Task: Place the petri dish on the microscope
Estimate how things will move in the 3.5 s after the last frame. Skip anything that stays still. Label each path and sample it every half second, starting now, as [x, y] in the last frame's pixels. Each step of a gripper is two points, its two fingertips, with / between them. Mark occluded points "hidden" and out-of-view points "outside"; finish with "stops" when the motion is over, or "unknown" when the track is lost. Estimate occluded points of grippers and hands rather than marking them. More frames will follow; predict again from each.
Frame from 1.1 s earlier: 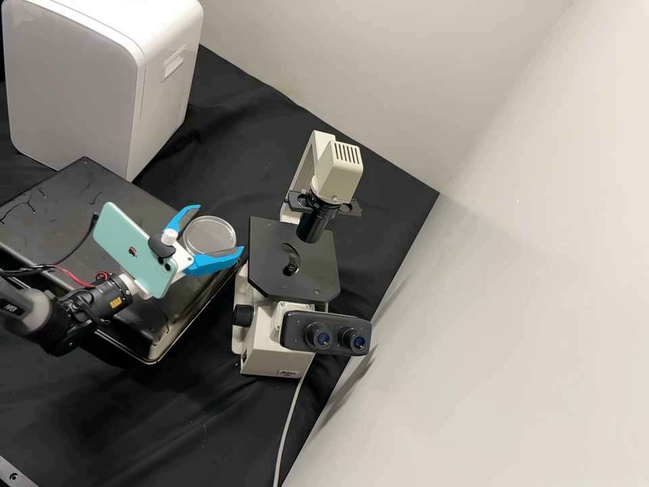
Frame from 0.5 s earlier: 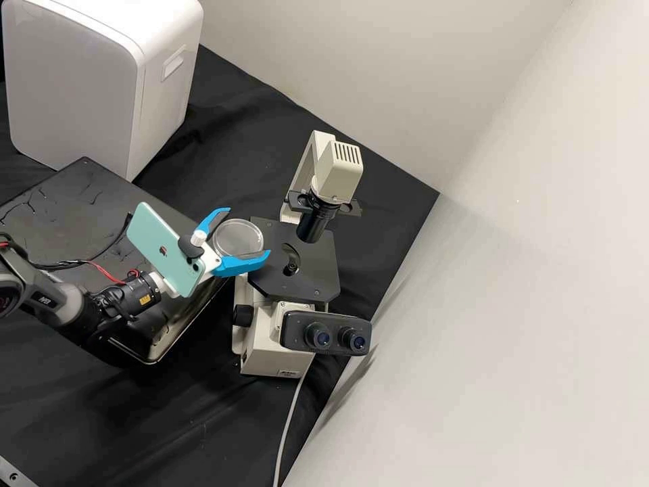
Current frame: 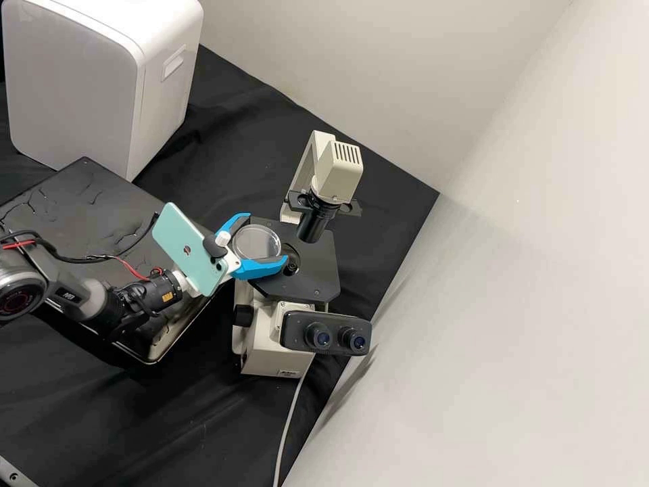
clear petri dish: [257, 245] [270, 243] [278, 244] [281, 245] stops
blue robot gripper: [250, 214]/[288, 257] [264, 212]/[302, 254] [272, 213]/[309, 254] [274, 214]/[311, 255] [274, 214]/[311, 255] [272, 213]/[313, 257] [268, 212]/[314, 261] [264, 210]/[315, 265]

